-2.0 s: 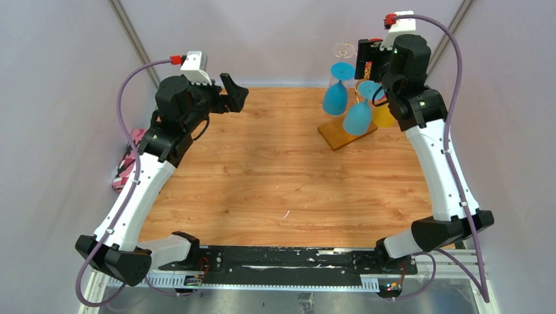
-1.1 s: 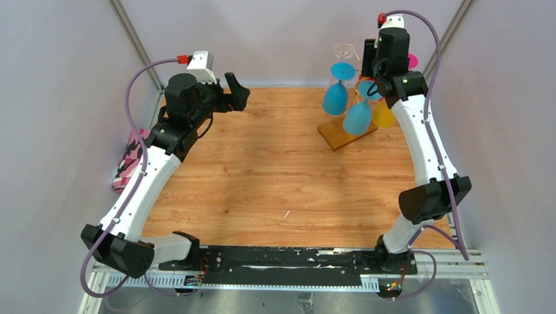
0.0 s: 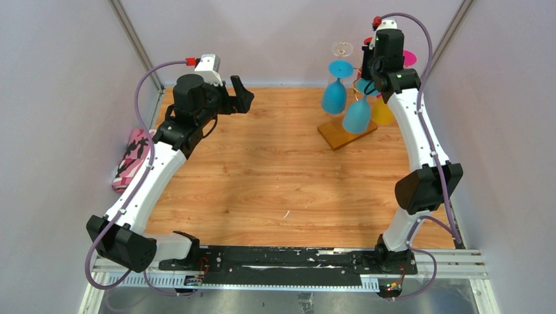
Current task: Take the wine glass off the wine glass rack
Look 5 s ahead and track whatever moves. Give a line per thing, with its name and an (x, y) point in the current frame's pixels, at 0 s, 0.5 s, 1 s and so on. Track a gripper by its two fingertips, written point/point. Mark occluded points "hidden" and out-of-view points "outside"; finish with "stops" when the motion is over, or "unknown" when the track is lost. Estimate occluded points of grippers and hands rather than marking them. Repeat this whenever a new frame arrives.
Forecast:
light blue wine glass: (361, 108) (356, 108) (350, 108) (346, 108) (346, 107) (351, 104) (355, 109) stops
robot's right gripper: (366, 67)/(369, 67) (360, 68)/(362, 68) (360, 69)/(363, 69) (358, 68)/(360, 68) (356, 67)/(358, 67) (362, 66)/(363, 66) (360, 66)/(370, 67) (366, 58)/(379, 60) (432, 77)/(438, 84) (432, 80)/(430, 83) (427, 65)/(424, 69)

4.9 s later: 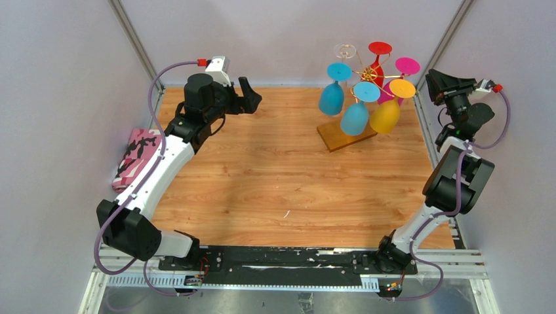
pink wine glass: (394, 86) (394, 86) (394, 86) (394, 85) (394, 84) (395, 82) (391, 83) (386, 85) (399, 78) (431, 77) (414, 65)
robot's right gripper: (432, 70)/(428, 74) (412, 62)/(410, 66) (410, 64)/(409, 66) (414, 58)/(413, 60) (413, 59)/(413, 59) (414, 57)/(414, 57) (413, 61)/(413, 61) (399, 57)/(399, 57) (408, 51)/(408, 51) (428, 56)/(428, 56) (443, 43)/(443, 43)

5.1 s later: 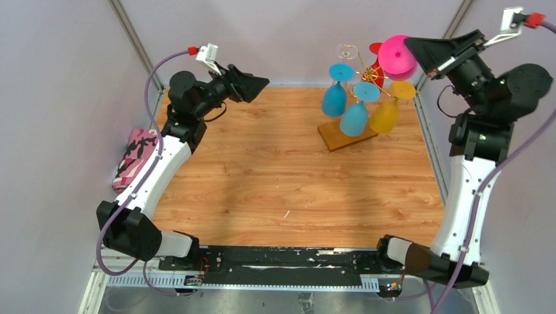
pink wine glass: (398, 59) (328, 66) (284, 72) (277, 82) (269, 90) (259, 89) (241, 81) (195, 51) (209, 110) stops
robot's left gripper: (252, 76)/(268, 79) (268, 78)/(265, 83) (267, 84)/(262, 91) (266, 86)/(262, 91) (254, 90)/(250, 97) (244, 98)/(244, 99) (233, 84)/(233, 85) (197, 56)/(198, 56) (217, 107)/(218, 107) (219, 113)/(220, 113) (211, 107)/(226, 107)
robot's right gripper: (408, 38)/(408, 38) (340, 46)/(340, 46) (297, 54)/(297, 54) (295, 63)/(295, 63) (297, 72)/(297, 72) (292, 63)/(292, 63) (295, 76)/(285, 78) (345, 77)/(360, 72) (336, 94)/(358, 95) (342, 96)/(364, 98) (351, 94)/(374, 97)

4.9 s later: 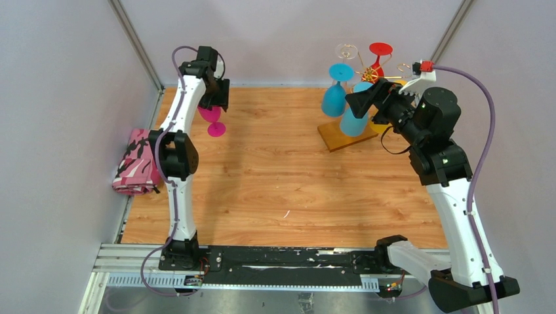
robot's left gripper: (212, 110)/(226, 110) (204, 61)/(221, 60) (233, 70)/(246, 79) (238, 77)/(250, 86) (240, 83)/(252, 91) stops
robot's right gripper: (348, 95)/(372, 98) (384, 89)/(410, 98) (412, 101)/(418, 116) (428, 95)/(420, 104) (415, 81)/(412, 88) (413, 84)/(411, 91) (419, 87)/(419, 94) (418, 91)/(418, 98) (416, 90)/(415, 97) (410, 83)/(409, 87) (408, 86)/(408, 86)

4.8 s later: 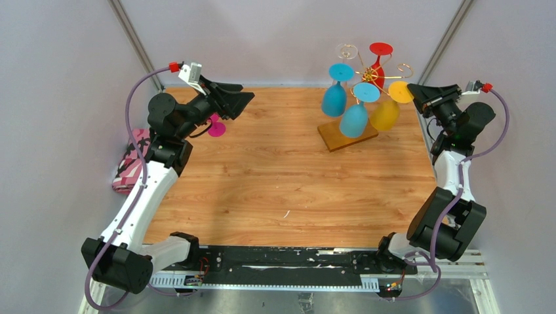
yellow wine glass: (389, 107) (393, 103) (388, 102) (380, 102) (392, 100) (416, 94) (418, 77) (364, 68) (306, 71) (287, 70) (268, 67)
robot's left gripper: (241, 86)/(253, 92) (242, 86)/(253, 92) (242, 89)/(254, 94) (242, 89)/(254, 94) (243, 89)/(254, 95) (245, 90)/(255, 95) (248, 93)/(260, 95) (262, 61)/(260, 67) (272, 71)/(266, 74) (273, 79)/(267, 81) (265, 83)/(259, 88)
robot's right gripper: (409, 84)/(409, 86) (409, 86)/(409, 86) (411, 82)/(411, 82) (395, 79)/(395, 79) (398, 76)/(398, 76) (426, 87)/(426, 87) (440, 65)/(440, 65) (393, 42)/(393, 42) (322, 49)/(322, 49) (304, 47)/(304, 47) (304, 47)/(304, 47)

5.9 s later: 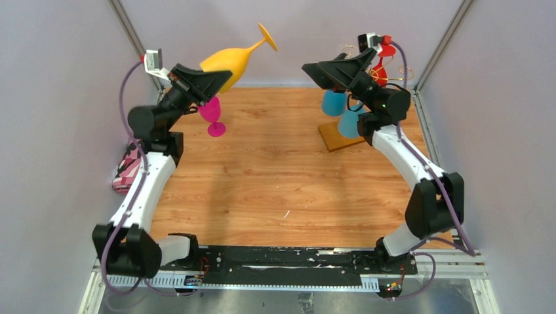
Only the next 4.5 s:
yellow wine glass: (235, 63) (183, 62) (168, 124) (178, 128) (184, 123) (185, 121) stops
robot's left gripper: (230, 70)/(230, 70) (183, 75)/(184, 74) (175, 122)/(176, 121) (191, 124)/(192, 124) (188, 122)/(194, 120) (182, 110)/(193, 105) (185, 78)/(198, 74) (228, 77)/(240, 78) (230, 80)/(243, 82) (231, 81)/(243, 82)
robot's right gripper: (318, 62)/(304, 65) (333, 82)/(337, 77) (335, 93)/(348, 89) (334, 92)/(347, 88) (330, 90)/(343, 88) (329, 91)/(340, 90) (354, 78)/(370, 81) (408, 50)/(419, 62) (412, 39)/(414, 52) (394, 41)/(395, 51)

